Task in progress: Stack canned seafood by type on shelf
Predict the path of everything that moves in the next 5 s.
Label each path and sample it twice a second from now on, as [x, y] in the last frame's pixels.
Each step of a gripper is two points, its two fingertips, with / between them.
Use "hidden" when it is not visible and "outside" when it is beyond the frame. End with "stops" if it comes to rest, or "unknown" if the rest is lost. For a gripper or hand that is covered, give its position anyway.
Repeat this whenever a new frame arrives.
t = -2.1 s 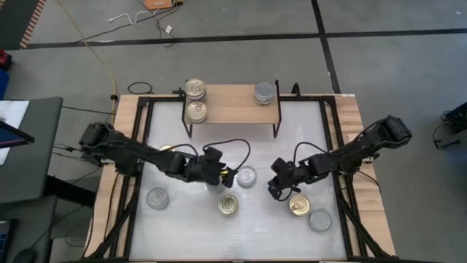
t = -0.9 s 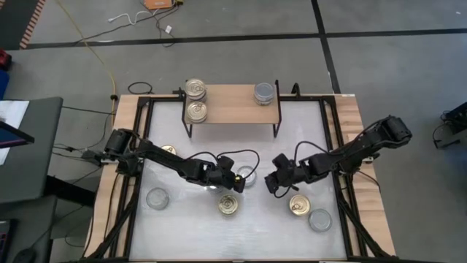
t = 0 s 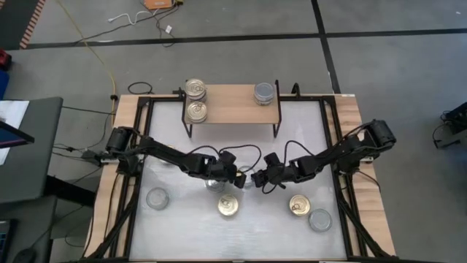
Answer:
robot's left gripper: [235, 170]/[245, 176] [237, 171]/[246, 176] [237, 172]/[247, 177] [237, 175]/[247, 180] [236, 175]/[248, 180] [236, 182]/[249, 184] [236, 182]/[249, 186] [240, 184]/[250, 187] [241, 182]/[251, 185] [241, 182]/[251, 186] [237, 188]/[249, 190]

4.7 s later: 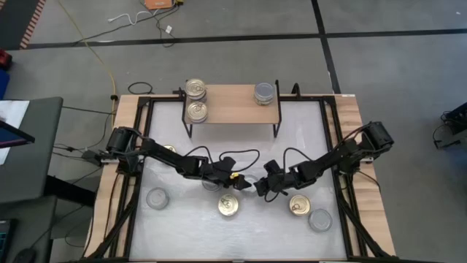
silver can: [249, 185] [248, 186] [247, 186] [247, 185] [248, 183] [251, 176] [251, 172] [249, 172] [247, 175] [246, 178] [240, 171]
robot's left gripper: [240, 185]/[251, 188] [236, 188]/[248, 190] [233, 190]/[245, 192] [235, 192]/[246, 193] [240, 197]/[251, 197] [236, 184]/[248, 186] [241, 177]/[251, 187] [250, 166]/[253, 184] [249, 165]/[250, 183] [246, 171]/[247, 177] [238, 165]/[240, 169]
robot's right gripper: [254, 184]/[258, 182] [255, 183]/[257, 183] [256, 183]/[257, 183] [257, 183]/[257, 183] [258, 184]/[259, 183] [260, 183]/[260, 183] [267, 181]/[267, 181] [273, 185]/[274, 185] [273, 184]/[274, 184] [274, 184]/[274, 183] [280, 186]/[280, 186]

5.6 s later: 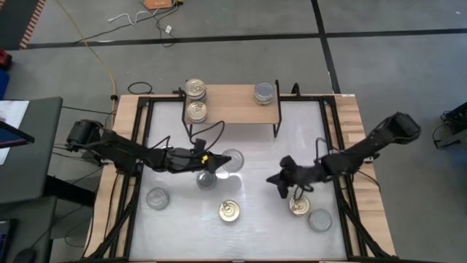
silver can: [232, 160] [232, 159] [232, 158] [232, 157] [233, 156] [234, 154] [237, 136] [241, 107] [237, 107] [234, 107] [233, 107]
robot's left gripper: [229, 156]/[231, 157] [230, 157]/[231, 158] [230, 156]/[231, 156] [230, 156]/[231, 156] [230, 158]/[231, 157] [227, 152]/[231, 151] [219, 133]/[222, 138] [192, 121]/[195, 130] [188, 124]/[193, 133] [188, 123]/[193, 133] [194, 133]/[200, 141]
robot's right gripper: [267, 180]/[267, 179] [257, 168]/[258, 167] [245, 166]/[247, 162] [235, 165]/[237, 161] [234, 159]/[236, 156] [235, 157]/[237, 155] [246, 130]/[248, 130] [244, 104]/[248, 106] [234, 101]/[243, 104] [241, 103]/[252, 106] [266, 132]/[280, 130]

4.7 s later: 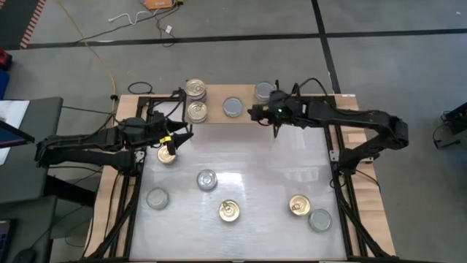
gold pull-tab can: [299, 205] [299, 205] [299, 205] [299, 205] [288, 206] [284, 206] [279, 200] [260, 181] stops
robot's left gripper: [188, 123]/[193, 133] [201, 145]/[207, 153] [207, 167]/[216, 176] [210, 187]/[219, 194] [212, 187]/[221, 193] [218, 183]/[227, 189] [218, 184]/[227, 189] [220, 180]/[229, 184] [238, 183]/[247, 187] [249, 182]/[258, 186] [247, 177]/[257, 181]
robot's right gripper: [248, 110]/[261, 111] [275, 148]/[289, 143] [297, 183]/[309, 172] [306, 203]/[316, 193] [284, 197]/[294, 191] [278, 192]/[287, 184] [287, 206]/[297, 198] [266, 181]/[276, 176] [282, 180]/[293, 175] [273, 184]/[282, 180] [261, 178]/[270, 174]

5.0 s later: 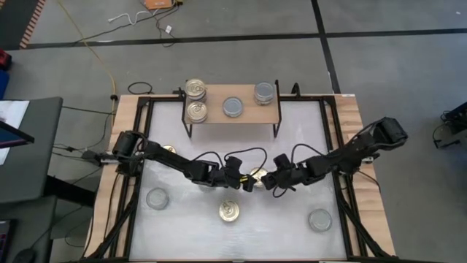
gold pull-tab can: [259, 178] [258, 178] [256, 180] [258, 183] [258, 184] [259, 184] [260, 184] [260, 183] [242, 170] [221, 161] [206, 158]
robot's left gripper: [247, 177]/[257, 181] [244, 175]/[254, 178] [245, 180]/[255, 181] [250, 187]/[259, 187] [251, 189]/[260, 189] [255, 189]/[264, 188] [255, 189]/[261, 189] [256, 188]/[261, 189] [240, 177]/[245, 178] [219, 167]/[221, 167] [204, 162]/[205, 163]
robot's right gripper: [261, 178]/[270, 174] [261, 177]/[267, 174] [263, 175]/[264, 175] [265, 177]/[266, 177] [268, 179]/[268, 178] [270, 180]/[270, 180] [267, 181]/[268, 180] [272, 184]/[274, 183] [277, 181]/[282, 177] [252, 176]/[256, 174] [235, 167]/[240, 168]

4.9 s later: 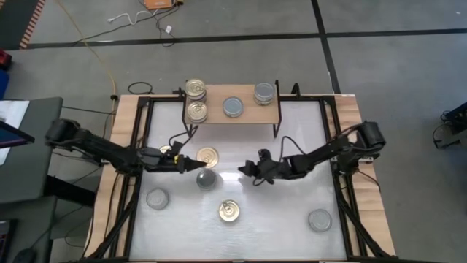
gold pull-tab can: [207, 158] [202, 161] [200, 161] [200, 161] [200, 161] [200, 156] [199, 152] stops
robot's left gripper: [206, 163]/[207, 163] [199, 165]/[200, 167] [198, 165]/[199, 168] [198, 166]/[198, 169] [197, 164]/[199, 167] [198, 161]/[200, 162] [200, 157]/[199, 156] stops
robot's right gripper: [239, 169]/[244, 170] [228, 159]/[233, 160] [225, 147]/[232, 147] [225, 144]/[231, 146] [224, 145]/[233, 147] [222, 153]/[230, 155] [213, 149]/[217, 148] [204, 146]/[209, 143] stops

